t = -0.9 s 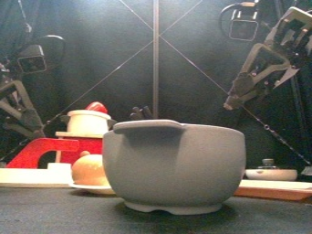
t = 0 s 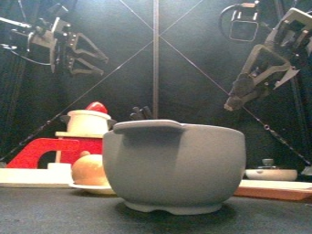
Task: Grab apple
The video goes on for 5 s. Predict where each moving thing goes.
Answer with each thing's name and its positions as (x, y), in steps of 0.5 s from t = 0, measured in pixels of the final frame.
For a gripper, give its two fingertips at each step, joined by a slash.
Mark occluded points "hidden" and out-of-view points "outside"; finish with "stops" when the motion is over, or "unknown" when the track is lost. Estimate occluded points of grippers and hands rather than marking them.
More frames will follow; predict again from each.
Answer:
left gripper: (107, 61)/(103, 74) (113, 67)/(109, 80) (119, 74)/(116, 85) (110, 82)/(105, 92) (107, 83)/(101, 92) (113, 73)/(106, 82) (118, 56)/(113, 67) (117, 51)/(111, 59) (110, 59)/(104, 64) (105, 66)/(98, 69) (100, 75)/(91, 83)
right gripper: (225, 106)/(230, 110) (224, 108)/(230, 112) (224, 110)/(230, 114) (224, 112)/(229, 116) (224, 114)/(229, 118) (223, 116)/(229, 120) (223, 117)/(229, 121) (223, 119)/(229, 123) (223, 122)/(228, 125) stops

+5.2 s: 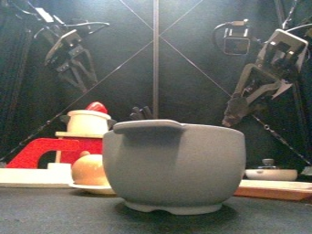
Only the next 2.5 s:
left gripper: (97, 83)/(86, 92) (98, 100)/(87, 105) (99, 108)/(87, 111) (100, 113)/(84, 114) (98, 115)/(83, 115) (96, 116)/(81, 116)

